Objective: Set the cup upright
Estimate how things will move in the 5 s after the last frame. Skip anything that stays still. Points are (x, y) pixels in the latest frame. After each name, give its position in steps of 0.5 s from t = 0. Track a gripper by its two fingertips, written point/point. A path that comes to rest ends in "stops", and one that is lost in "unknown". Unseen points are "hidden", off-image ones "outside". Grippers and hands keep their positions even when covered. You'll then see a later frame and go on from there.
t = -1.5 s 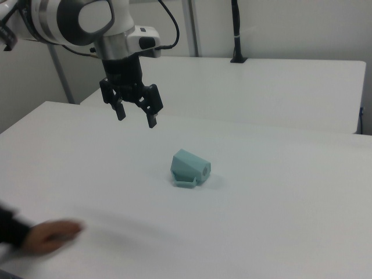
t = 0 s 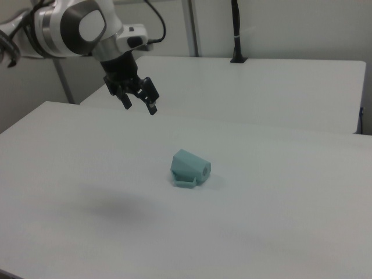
teal mug: (190, 168) (190, 168) (190, 168) (190, 168) (191, 169) (193, 169) (193, 168) (193, 167) (188, 161) (172, 143) (159, 151)
gripper: (153, 111)/(130, 106) (155, 113)/(140, 120) (162, 115)/(152, 131) (168, 128)/(162, 146) (178, 143)/(173, 158) (182, 147)/(177, 162) (186, 149)/(181, 164) (191, 157)/(189, 162) (191, 155)/(190, 157) (175, 132)/(175, 132) (149, 157)/(149, 157)

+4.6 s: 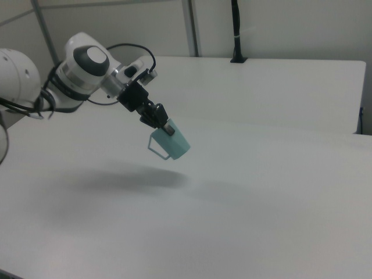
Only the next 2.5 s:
teal mug: (170, 140) (158, 152) (146, 165) (137, 174) stops
gripper: (172, 133)/(172, 133) (147, 160)/(146, 160) (143, 166)/(142, 165) (146, 175)/(145, 175) (150, 169)/(140, 161) (148, 122)/(129, 111)

